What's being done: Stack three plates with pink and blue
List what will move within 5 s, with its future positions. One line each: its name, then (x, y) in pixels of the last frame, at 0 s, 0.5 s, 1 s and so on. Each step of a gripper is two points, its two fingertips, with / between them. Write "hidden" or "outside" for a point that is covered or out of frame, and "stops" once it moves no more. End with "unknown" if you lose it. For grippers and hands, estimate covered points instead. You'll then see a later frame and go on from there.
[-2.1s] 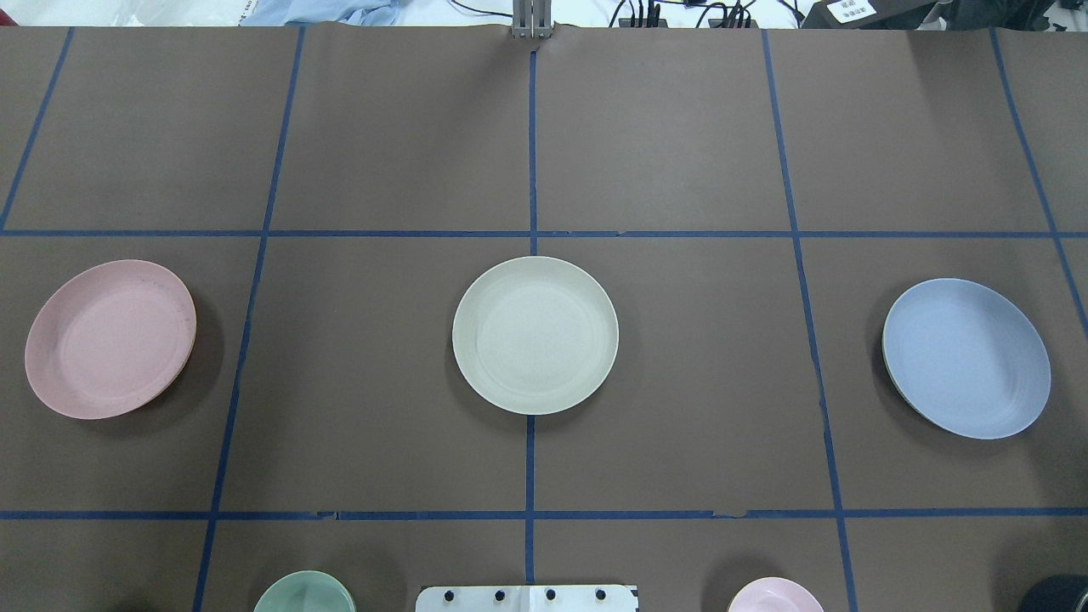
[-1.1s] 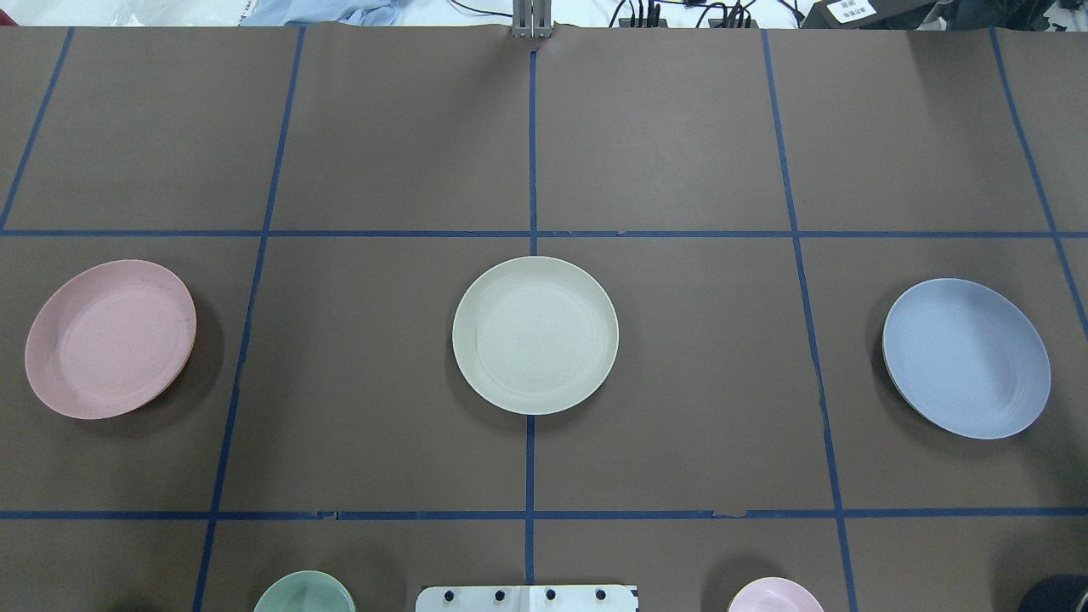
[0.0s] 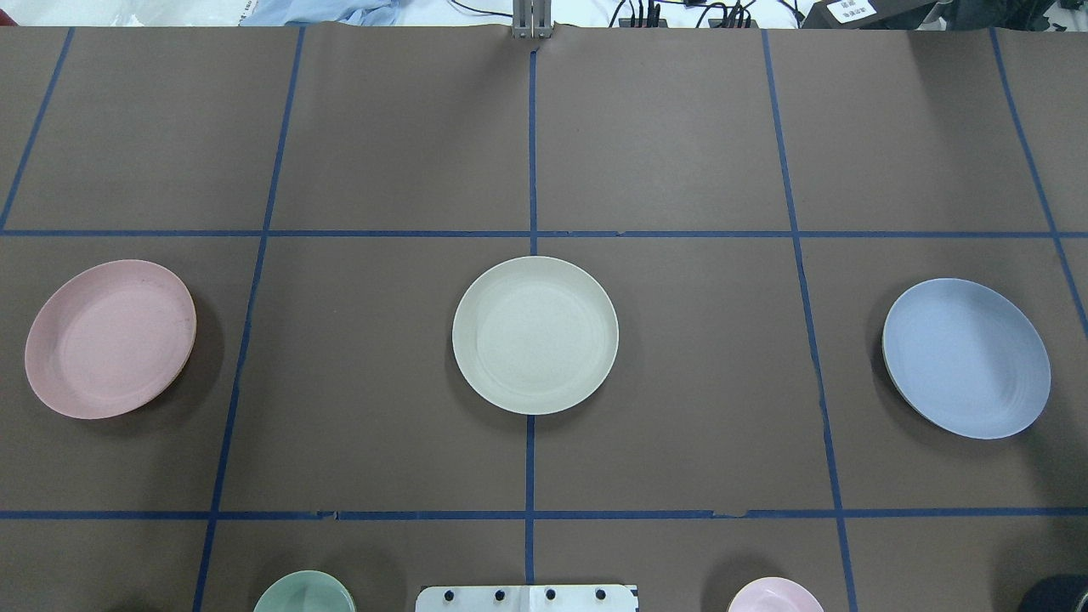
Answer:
pink plate: (111, 338) (111, 338) (111, 338) (111, 338) (115, 344) (137, 344) (184, 315) (290, 287) (468, 307) (538, 325) (537, 332)
robot's left gripper: outside outside outside outside/(49, 325) (39, 331)/(60, 337) (65, 335)/(69, 336) (84, 307)/(86, 308) (203, 259)/(205, 259) (414, 295)/(417, 295) (463, 318)/(466, 318) (453, 321)/(477, 318)

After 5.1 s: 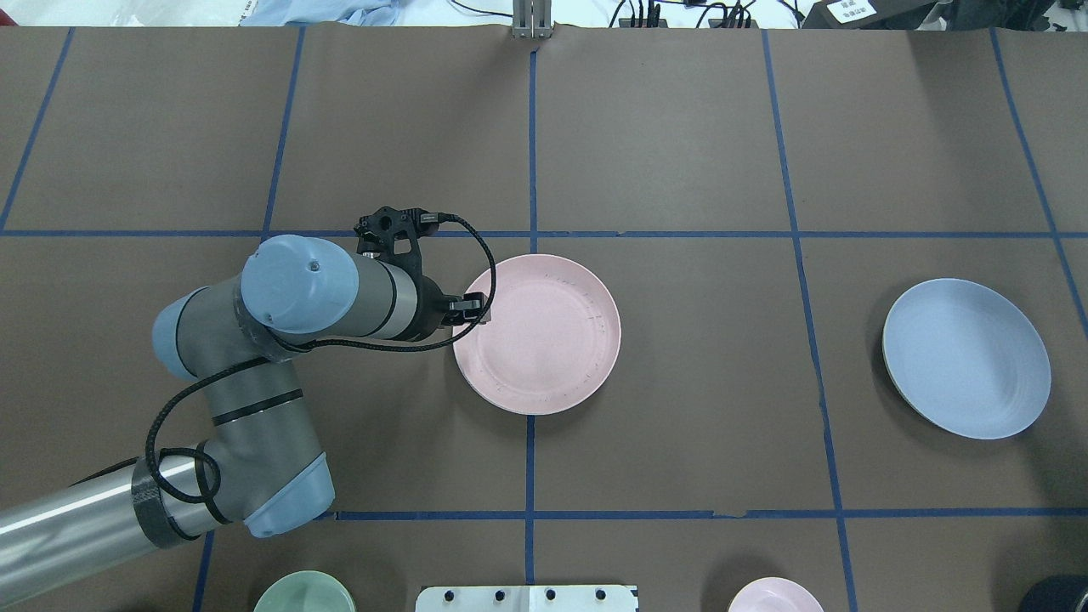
blue plate: (966, 359) (966, 359) (966, 359) (966, 359) (966, 359) (966, 359) (904, 326) (825, 283) (746, 241) (614, 261) (554, 293)
robot's left gripper: (449, 319)/(481, 316) (381, 290)/(444, 297) (257, 241)/(319, 265) (237, 230)/(298, 256) stops
robot's right gripper: outside outside (1070, 311)/outside (1050, 343)/outside (1041, 360)/(1080, 357) (1035, 367)/(1056, 365) (1018, 349)/(1023, 349) (941, 290)/(943, 290) (842, 245)/(844, 246) (693, 264)/(696, 265) (625, 320)/(628, 320)

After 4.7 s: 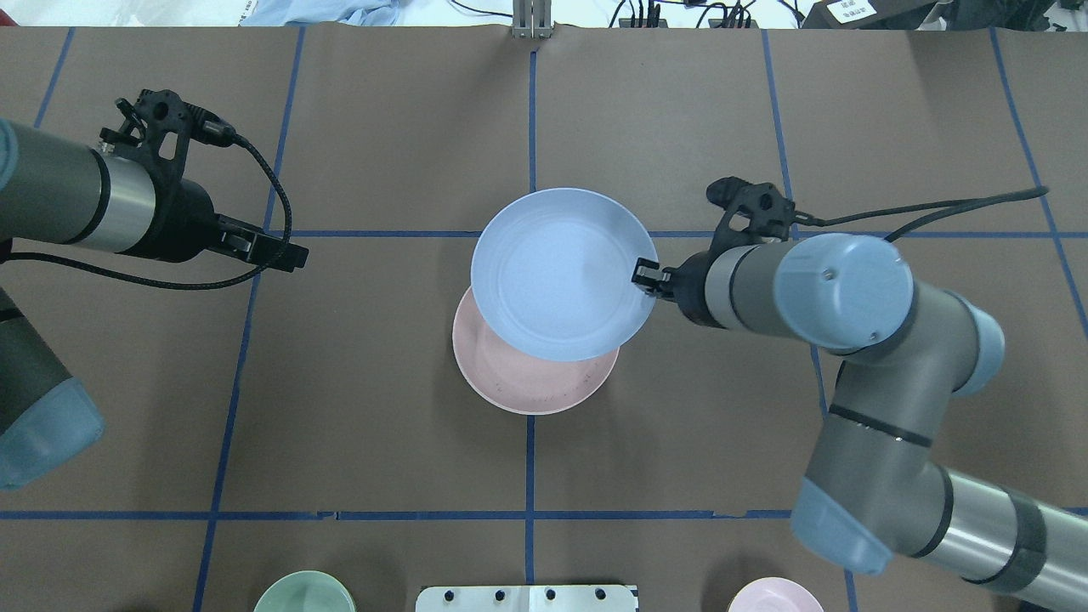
blue plate: (564, 274) (549, 302) (536, 328) stops
robot's left gripper: (242, 231)/(303, 257) (243, 231)/(304, 256) (243, 231)/(304, 256) (237, 232)/(299, 258) (187, 206)/(247, 240) (9, 154)/(69, 200) outside outside outside outside outside
robot's right gripper: (655, 286)/(657, 287) (622, 324)/(625, 325) (611, 319)/(631, 325) (640, 234)/(707, 246) (877, 141)/(950, 131) outside outside outside stops

